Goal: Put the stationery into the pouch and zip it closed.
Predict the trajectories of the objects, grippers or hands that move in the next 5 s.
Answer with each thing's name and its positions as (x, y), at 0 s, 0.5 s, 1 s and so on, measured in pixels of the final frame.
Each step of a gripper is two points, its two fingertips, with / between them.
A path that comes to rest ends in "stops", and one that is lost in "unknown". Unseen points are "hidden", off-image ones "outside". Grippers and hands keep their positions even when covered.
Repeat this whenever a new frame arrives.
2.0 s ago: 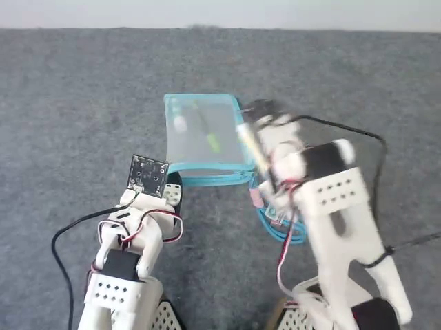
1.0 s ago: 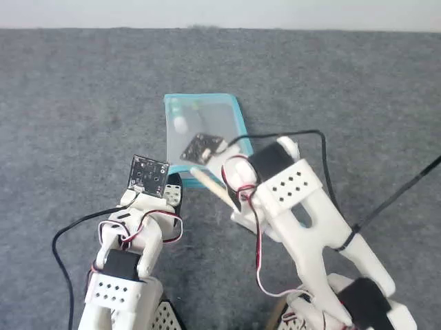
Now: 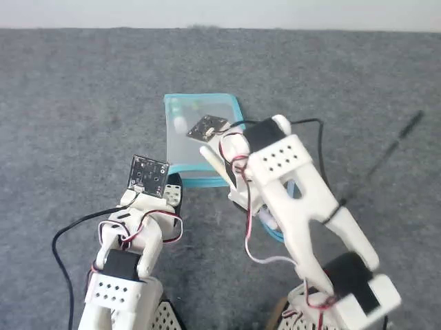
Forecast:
mesh zip pouch with blue trim: (207, 140) (207, 140) (207, 140) (215, 142) (219, 143) (216, 142) (211, 142) (208, 141) (209, 144) (205, 146) (198, 149)
cream pen: (236, 184) (247, 214) (244, 208) (236, 181) (218, 175) (209, 168) (203, 159) (199, 152) (199, 154) (200, 158) (202, 161)
mint and white marker: (178, 115) (178, 115) (178, 115) (188, 117) hidden hidden hidden (191, 114) (190, 114) (192, 116) (194, 118)
lime green pen: (207, 128) (207, 128) (207, 128) (217, 130) hidden hidden hidden (214, 127) (215, 129) (215, 132) (214, 137)
left gripper: (167, 165)/(172, 166) (167, 165)/(172, 166) (169, 166)/(173, 167) (177, 169)/(182, 171) (179, 170)/(184, 172) (175, 168)/(180, 170) (169, 166)/(174, 168) (166, 166)/(171, 167) (171, 169)/(176, 171) (163, 168)/(168, 170) (146, 164)/(151, 166)
right gripper: (234, 184)/(240, 179) (246, 215)/(252, 209) (244, 210)/(250, 204) (235, 183)/(241, 176) (215, 172)/(222, 166) (228, 169)/(237, 163) (249, 166)/(262, 160) (267, 167)/(282, 162) (270, 185)/(285, 181) (270, 192)/(286, 188) (270, 192)/(286, 188)

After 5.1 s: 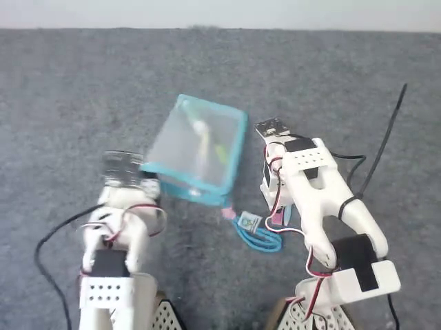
mesh zip pouch with blue trim: (196, 150) (195, 148) (193, 145) (193, 143) (196, 143) (198, 142) (201, 141) stops
cream pen: (202, 162) (199, 160) (196, 159) (196, 157) (199, 157) (202, 156) (206, 154) stops
light blue pen: (290, 197) (290, 197) (290, 197) (291, 197) (292, 199) (293, 201) (269, 200) (249, 204) (241, 200) (240, 209) (231, 192)
mint and white marker: (194, 119) (189, 117) (184, 116) (182, 115) (184, 114) (185, 113) (187, 113) stops
lime green pen: (214, 138) (211, 136) (207, 134) (205, 132) (207, 131) (209, 129) (212, 128) stops
left gripper: (143, 164)/(148, 165) (143, 164)/(148, 165) (143, 164)/(149, 165) (145, 164)/(150, 165) (149, 164)/(154, 165) (153, 164)/(158, 166) (157, 162)/(163, 164) (160, 160)/(165, 161) stops
right gripper: (269, 192)/(286, 188) (275, 194)/(290, 190) (280, 195)/(295, 191) (284, 195)/(297, 192) (286, 196)/(296, 194) (287, 197)/(294, 195) (269, 204)/(276, 200) (253, 212)/(259, 206) (246, 208)/(252, 202) (243, 214)/(249, 208) (225, 190)/(231, 184)

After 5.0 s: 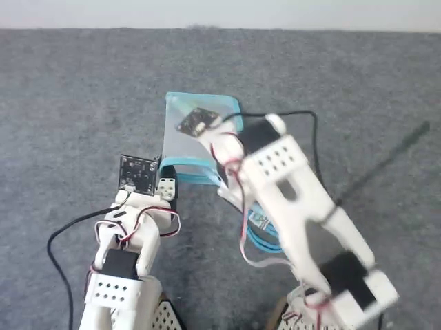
light blue pen: (231, 192) (205, 151) (200, 153) (196, 155) (198, 154) stops
right gripper: (225, 190)/(231, 184) (202, 151)/(209, 146) (214, 159)/(224, 152) (218, 171)/(230, 162) (195, 189)/(205, 178) (195, 177)/(205, 168) (219, 170)/(229, 161) (254, 198)/(267, 191) (260, 209)/(276, 201) (262, 212)/(278, 204) (262, 212)/(277, 204)

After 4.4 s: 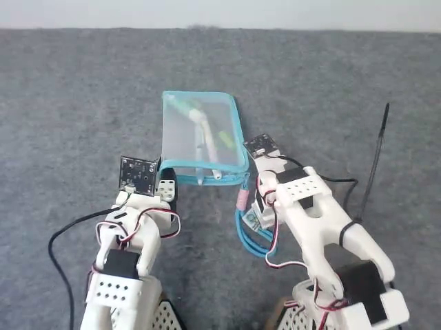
mesh zip pouch with blue trim: (203, 138) (203, 138) (203, 138) (203, 138) (203, 138) (203, 138) (203, 138) (203, 138) (197, 135) (193, 132) (197, 131)
cream pen: (210, 148) (210, 148) (210, 148) (210, 148) (210, 148) (210, 148) (210, 148) (210, 148) (206, 142) (203, 136) (205, 133)
light blue pen: (200, 153) (200, 153) (200, 153) (200, 153) (200, 153) (200, 153) (200, 153) (199, 152) (195, 147) (190, 142) (189, 139)
pink eraser: (272, 206) hidden hidden hidden hidden hidden (235, 204) (208, 185) (205, 168) hidden hidden
mint and white marker: (186, 110) (186, 110) (186, 110) (186, 110) (186, 110) (186, 110) (186, 110) (186, 109) (178, 103) stops
right gripper: (262, 212)/(278, 204) (262, 212)/(277, 204) (262, 212)/(276, 204) (266, 211)/(277, 205) (266, 210)/(276, 204) (251, 210)/(260, 204) (231, 207)/(239, 199) (206, 190)/(214, 182) (203, 173)/(211, 166) (197, 164)/(205, 157) (193, 157)/(201, 149)

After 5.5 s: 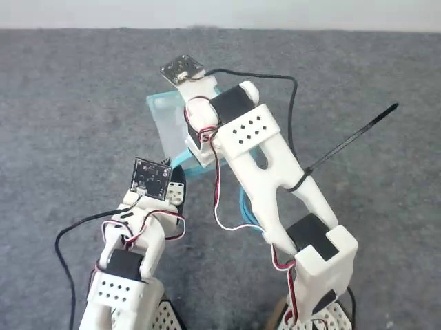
mesh zip pouch with blue trim: (198, 129) (189, 126) (194, 133) (192, 131) (192, 131) (191, 131) (187, 128) (176, 126) (181, 127) (202, 135) (220, 147)
cream pen: (205, 129) (197, 125) (198, 129) (201, 128) (201, 128) (200, 127) (196, 125) (183, 122) (188, 123) (209, 133) (228, 147)
light blue pen: (187, 136) (176, 133) (175, 135) (175, 133) (175, 133) (175, 133) (170, 132) (158, 133) (163, 133) (184, 135) (205, 141)
pink eraser: hidden hidden (189, 141) (187, 120) (186, 119) (185, 118) (179, 117) (165, 115) (171, 115) (197, 121) (223, 130)
mint and white marker: (177, 100) (166, 102) (176, 99) (176, 99) (176, 99) (175, 99) (168, 99) (150, 100) (157, 100) (194, 104) (231, 113)
lime green pen: hidden hidden hidden hidden hidden (211, 118) (205, 115) (190, 112) (196, 113) (221, 125) (246, 146)
left gripper: (170, 159)/(178, 162) (172, 157)/(181, 160) (166, 159)/(172, 162) stops
right gripper: (194, 144)/(203, 138) (183, 143)/(197, 133) (196, 133)/(212, 124) (208, 155)/(223, 146) (223, 169)/(237, 160) (234, 177)/(248, 168) (232, 159)/(246, 152) (228, 146)/(239, 141) (232, 146)/(239, 142) (227, 164)/(233, 159) (210, 193)/(216, 187)

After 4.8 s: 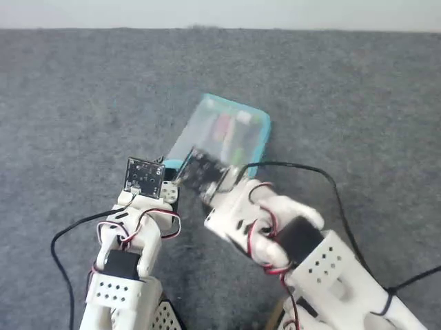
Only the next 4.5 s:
mesh zip pouch with blue trim: (218, 146) (223, 148) (220, 147) (218, 148) (218, 148) (218, 148) (218, 147) (217, 145) (216, 143) (213, 138)
left gripper: (163, 158)/(170, 162) (166, 161)/(172, 164) (167, 162)/(172, 166) (167, 164)/(172, 168) (167, 164)/(172, 168) (167, 164)/(172, 168) (167, 164)/(172, 168) (167, 164)/(172, 167) (165, 162)/(170, 165) (137, 155)/(154, 155)
right gripper: (211, 187)/(216, 181) (209, 203)/(216, 196) (225, 203)/(257, 170) (234, 194)/(281, 149) (233, 198)/(278, 154) (230, 203)/(271, 159) (226, 199)/(265, 156) (225, 187)/(257, 156) (226, 178)/(239, 164) (226, 169)/(233, 162)

